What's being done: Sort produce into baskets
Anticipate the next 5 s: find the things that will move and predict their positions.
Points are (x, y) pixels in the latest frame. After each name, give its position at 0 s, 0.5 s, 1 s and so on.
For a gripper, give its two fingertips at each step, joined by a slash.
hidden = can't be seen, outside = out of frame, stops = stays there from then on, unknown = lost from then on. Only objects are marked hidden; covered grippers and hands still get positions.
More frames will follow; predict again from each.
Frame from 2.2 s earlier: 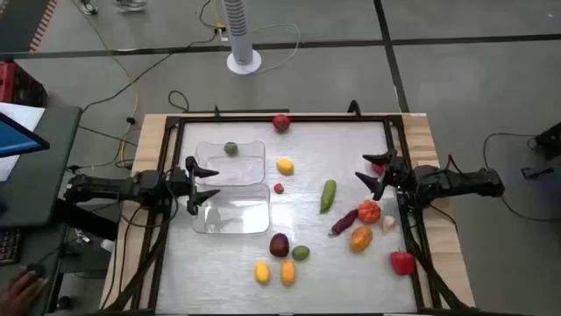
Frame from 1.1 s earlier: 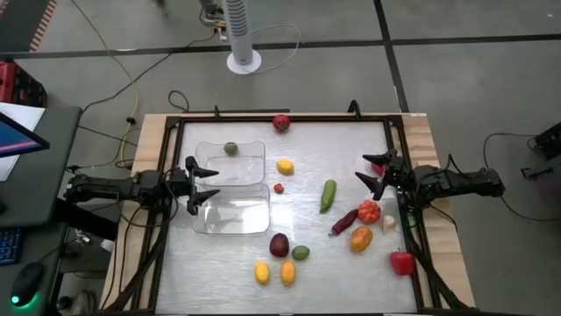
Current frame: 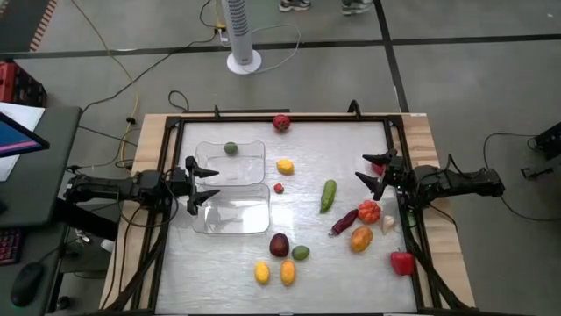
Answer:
robot's left gripper: (219, 174)/(220, 190) (219, 175)/(220, 190) (214, 164)/(215, 179) (210, 157)/(213, 172) (204, 147)/(210, 158) (211, 137)/(221, 147) (244, 190)/(241, 206) (250, 225)/(245, 243) (257, 244)/(251, 262) (264, 259)/(254, 275) (272, 264)/(260, 281)
robot's right gripper: (356, 173)/(363, 156) (356, 173)/(363, 156) (355, 173)/(364, 154) (355, 174)/(364, 154) (360, 165)/(367, 148) (363, 159)/(369, 143) (342, 169)/(349, 153) (322, 165)/(330, 148) (305, 167)/(315, 146) (310, 174)/(318, 154) (309, 175)/(318, 155)

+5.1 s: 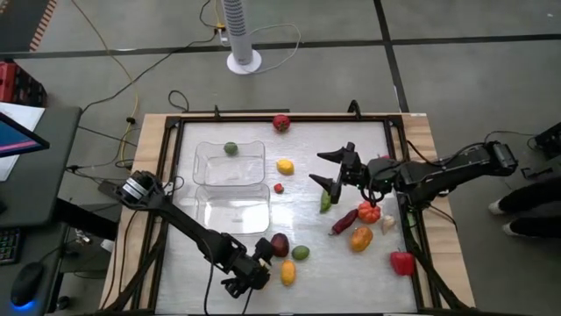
small yellow lemon: (261, 272) (262, 273) (262, 273) hidden (248, 220) (252, 205) (258, 202) stops
dark purple fruit: (279, 245) (279, 245) (279, 245) (279, 245) (279, 245) (279, 245) (279, 245) (279, 245) (279, 245) hidden (262, 228)
robot's left gripper: (271, 264)/(258, 282) (269, 265)/(258, 279) (268, 265)/(260, 276) (261, 249)/(254, 260) (244, 202)/(244, 218) (251, 201)/(250, 222) (278, 240)/(272, 260) (289, 243)/(280, 261) (289, 239)/(278, 260) (284, 237)/(276, 253) (275, 227)/(268, 247)

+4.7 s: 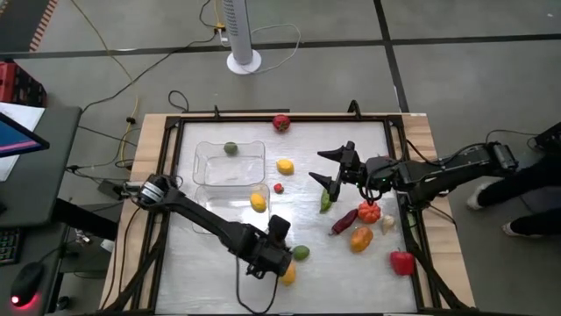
dark purple fruit: hidden (262, 228) (245, 204) (242, 206) hidden hidden hidden (233, 205) stops
small orange mango: (288, 272) (288, 272) (288, 272) (288, 272) (288, 272) (289, 273) (290, 273) (284, 263) (269, 240) (254, 216) hidden
robot's left gripper: (284, 237)/(275, 254) (267, 217)/(261, 238) (248, 193)/(249, 213) (256, 194)/(256, 219) (282, 228)/(275, 254) (296, 270)/(279, 290) (295, 260)/(284, 274) (290, 259)/(284, 268) (276, 237)/(271, 248) (249, 205)/(247, 217) (266, 209)/(262, 231)

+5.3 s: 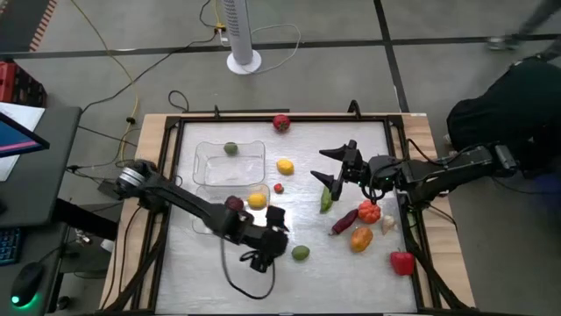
oval green lime: (301, 253) (301, 253) hidden hidden hidden hidden (247, 212) stops
robot's left gripper: (288, 231)/(282, 253) (306, 250)/(299, 270) (304, 245)/(301, 258) (302, 240)/(300, 246) (277, 212)/(277, 219) (246, 199)/(248, 213) (245, 170)/(249, 187) (248, 147)/(253, 162) (227, 127)/(236, 135) (223, 128)/(234, 134) (222, 137)/(235, 143)
robot's right gripper: (311, 172)/(320, 152) (311, 172)/(320, 152) (311, 172)/(320, 152) (311, 172)/(320, 152) (312, 174)/(321, 153) (312, 173)/(320, 153) (312, 174)/(320, 153) (310, 176)/(319, 156) (309, 158)/(319, 139) (313, 130)/(325, 110) (317, 122)/(326, 101)

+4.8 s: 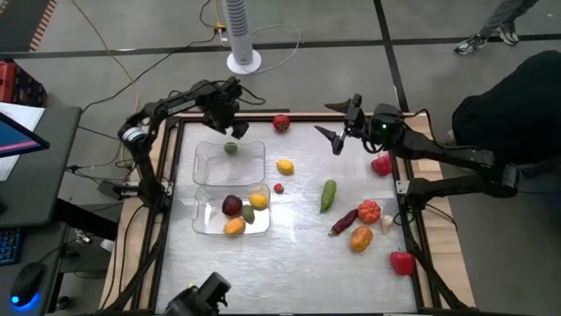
round green lime: (231, 148) (231, 148) (231, 149) (235, 149) (244, 146) (252, 144) hidden (248, 207) (240, 214) (241, 219) (241, 220)
robot's left gripper: (227, 134)/(239, 139) (222, 138)/(237, 144) (223, 145)/(239, 150) (222, 148)/(236, 153) (227, 144)/(236, 148) (250, 131)/(256, 136) (255, 175)/(254, 185) (250, 199)/(248, 211) (243, 203)/(244, 218) (267, 175)/(270, 193) (287, 154)/(288, 171)
robot's right gripper: (315, 125)/(325, 104) (318, 119)/(327, 97) (318, 120)/(326, 97) (318, 120)/(326, 98) (318, 121)/(326, 98) (318, 121)/(326, 99) (319, 119)/(328, 100) (322, 133)/(330, 114) (317, 138)/(324, 119) stops

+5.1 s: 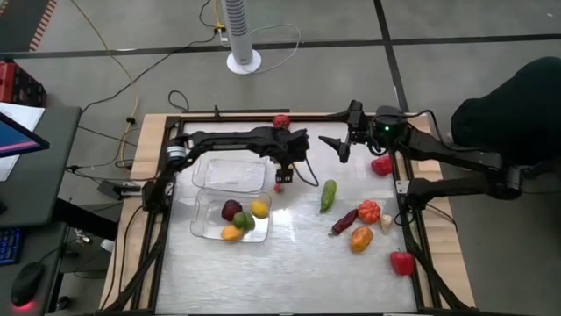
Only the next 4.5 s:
plump yellow lemon: (285, 166) (279, 164) (282, 164) (274, 179) (251, 201) (248, 204) stops
green cucumber: (328, 196) (328, 196) (328, 196) (328, 196) (328, 196) (328, 196) (328, 196) hidden hidden (278, 179)
robot's left gripper: (288, 153)/(288, 169) (282, 156)/(282, 170) (280, 160)/(280, 167) (280, 186)/(278, 193) (245, 195)/(245, 212) (249, 190)/(246, 207) (242, 171)/(243, 189) (237, 167)/(238, 185) (234, 157)/(235, 177) (229, 163)/(229, 183)
robot's right gripper: (319, 137)/(326, 117) (323, 137)/(330, 117) (323, 137)/(330, 117) (323, 138)/(331, 118) (316, 139)/(324, 119) (316, 167)/(326, 149) (320, 190)/(337, 181) (322, 201)/(338, 192) (319, 200)/(327, 193) (274, 186)/(282, 174)

